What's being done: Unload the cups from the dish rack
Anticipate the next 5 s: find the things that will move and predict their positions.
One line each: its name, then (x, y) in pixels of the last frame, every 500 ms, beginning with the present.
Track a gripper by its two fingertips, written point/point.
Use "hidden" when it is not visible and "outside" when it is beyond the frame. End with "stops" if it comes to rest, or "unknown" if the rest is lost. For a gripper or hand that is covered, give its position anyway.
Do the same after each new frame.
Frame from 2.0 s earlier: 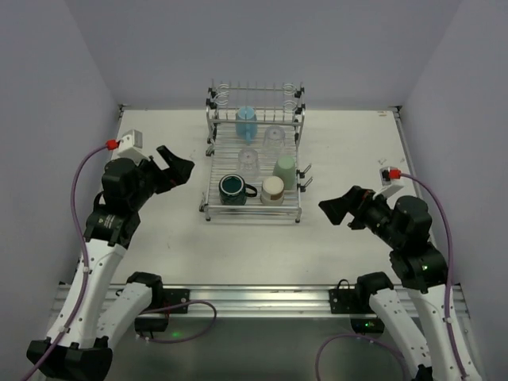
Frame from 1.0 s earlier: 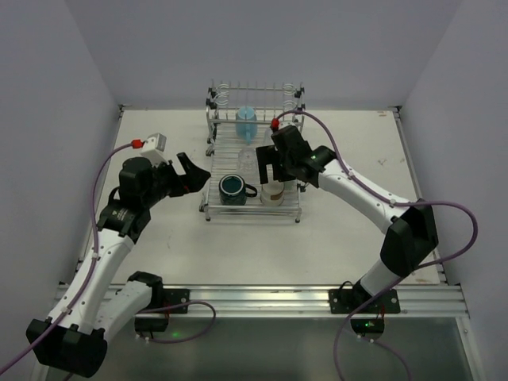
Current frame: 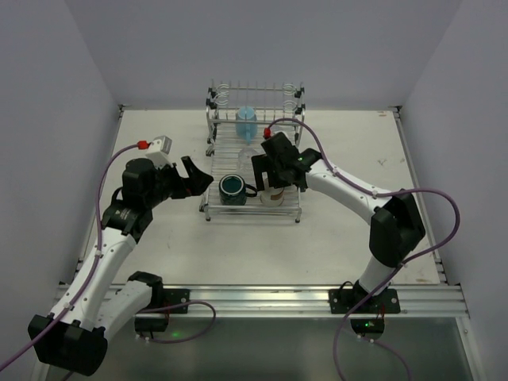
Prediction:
cream cup with brown band: (272, 191) (272, 191) (272, 191) (275, 180) (267, 190) (260, 200) (248, 199) (240, 200) (235, 195) (215, 176) (162, 157)
robot's left gripper: (189, 180)/(212, 178) (189, 180)/(212, 178) (190, 182)/(213, 180) (206, 184)/(225, 186) (224, 180)/(228, 187) (230, 195)/(227, 192) (231, 200)/(222, 194) (232, 200)/(223, 194) (228, 196)/(228, 196) (211, 174)/(211, 174) (162, 156)/(163, 156)
robot's right gripper: (261, 186)/(287, 180) (262, 189)/(286, 183) (263, 192)/(283, 187) (267, 180)/(289, 176) (265, 189)/(281, 180) (259, 207)/(267, 190) (247, 208)/(252, 189) (240, 209)/(243, 190) (238, 207)/(240, 188) (242, 194)/(255, 173) (250, 160)/(278, 153)

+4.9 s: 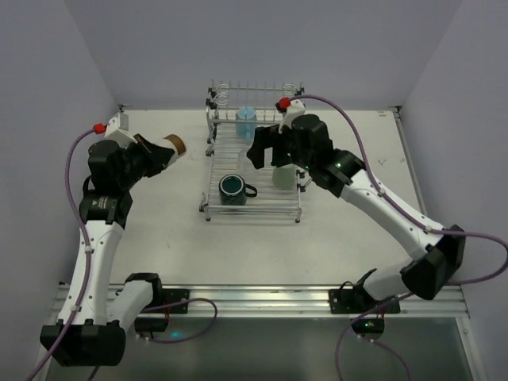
cream cup with brown band: (168, 150) (145, 178) (142, 194) (139, 193) (139, 193) (139, 193) hidden hidden (139, 193) stops
light green cup: (285, 172) (285, 172) (285, 172) (285, 172) (285, 172) (285, 172) (285, 172) (286, 160) (273, 171) (263, 173) (255, 176)
robot's left gripper: (172, 151)/(173, 151) (148, 181)/(149, 181) (149, 188)/(149, 188) (148, 190)/(148, 190) (141, 191)/(153, 185) (147, 164)/(165, 154) (197, 163)/(216, 162) (214, 166)/(229, 168) (234, 170)/(233, 169) (236, 175)/(230, 171) (246, 179)/(238, 170)
robot's right gripper: (248, 154)/(276, 146) (262, 166)/(290, 159) (272, 165)/(300, 158) (272, 171)/(299, 164) (270, 169)/(297, 161) (272, 170)/(297, 163) (277, 165)/(294, 161) (286, 153)/(304, 149) (279, 172)/(293, 163) (271, 170)/(281, 159) (266, 172)/(273, 159)

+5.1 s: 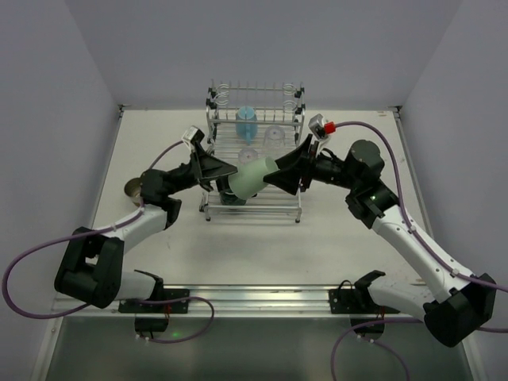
light green cup: (253, 178) (248, 171) (210, 164) (170, 158) (164, 165) (165, 173) (164, 177) stops
robot's left gripper: (246, 177)/(237, 168) (240, 165)/(240, 164) (204, 162)/(204, 162) (158, 125)/(158, 125) (177, 162)/(177, 162) (174, 174)/(175, 174) (167, 177)/(183, 173) (163, 156)/(184, 149) (167, 158)/(189, 152) stops
robot's right gripper: (265, 176)/(271, 163) (264, 176)/(268, 165) (262, 165)/(273, 149) (261, 163)/(278, 153) (253, 162)/(274, 154) (249, 168)/(273, 159) (235, 177)/(258, 165) (230, 187)/(250, 171) (224, 201)/(242, 183) (219, 198)/(237, 180) (220, 197)/(237, 181)

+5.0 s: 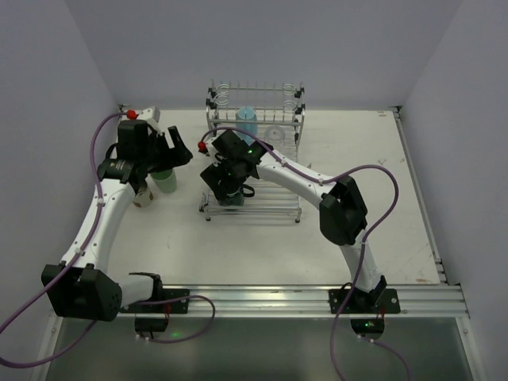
dark teal mug: (232, 190) (237, 190) (247, 174) (255, 168) (241, 170) (228, 168) (215, 166) (181, 166) (153, 200) (158, 211) (162, 212)
robot's left gripper: (169, 161)/(191, 155) (168, 156)/(192, 151) (189, 158)/(208, 155) (218, 173)/(218, 166) (225, 175)/(217, 167) (227, 174)/(217, 166) (223, 172)/(223, 171) (189, 158)/(190, 157) (160, 202)/(162, 201) (167, 212)/(169, 211) (174, 211)/(176, 211)
robot's right gripper: (220, 197)/(236, 181) (223, 195)/(243, 179) (235, 171)/(257, 159) (249, 166)/(267, 154) (241, 171)/(251, 157) (231, 173)/(236, 159) (228, 176)/(230, 162) (236, 164)/(252, 152) (244, 166)/(263, 154) (255, 172)/(275, 158) (259, 177)/(279, 163)

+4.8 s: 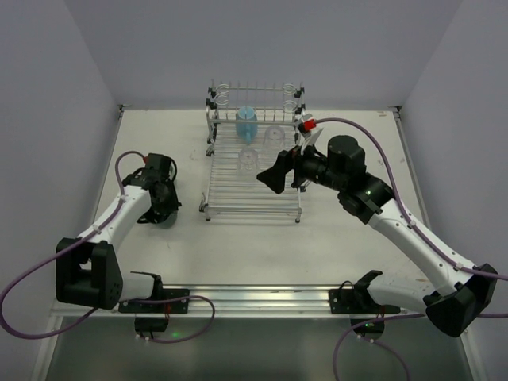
robot's left gripper: (173, 212)/(175, 211) (176, 213)/(178, 213) (166, 209)/(181, 205) (192, 174)/(213, 171) (237, 158)/(259, 158) (241, 155)/(268, 154) (237, 156)/(265, 156) (231, 153)/(260, 152) (228, 156)/(255, 155) stops
robot's right gripper: (258, 175)/(279, 161) (260, 178)/(281, 163) (261, 178)/(282, 164) (269, 172)/(292, 159) (275, 174)/(299, 162) (278, 177)/(302, 166) (278, 178)/(302, 167) (280, 180)/(304, 169) (286, 179)/(310, 167) stops

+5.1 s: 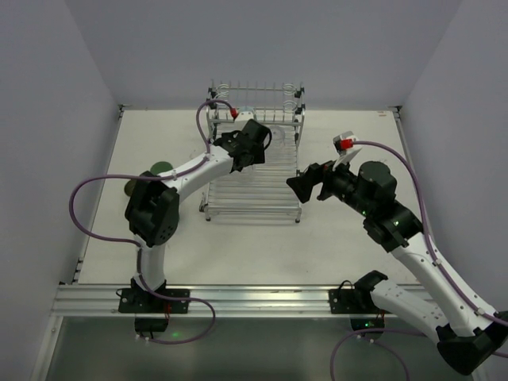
clear plastic tumbler: (248, 164) (245, 167) (251, 165) (253, 181) (258, 176) (260, 176) (260, 176) (263, 174) (267, 172) (293, 166) (332, 160)
robot's left gripper: (232, 158)/(254, 156) (232, 162)/(251, 160) (232, 154)/(251, 152) (239, 172)/(248, 170) (246, 165)/(252, 165) (250, 166)/(254, 165) (249, 168)/(253, 166) (249, 166)/(252, 165) (247, 171)/(252, 171) (230, 152)/(249, 155) (240, 174)/(267, 178)
robot's right gripper: (288, 179)/(313, 168) (284, 180)/(307, 171) (278, 174)/(297, 168) (275, 175)/(281, 167) (274, 180)/(278, 173) (273, 181)/(270, 178) (269, 180)/(268, 180) (267, 180)/(267, 180) (272, 179)/(272, 178) (295, 166)/(295, 166) (337, 175)/(338, 175)

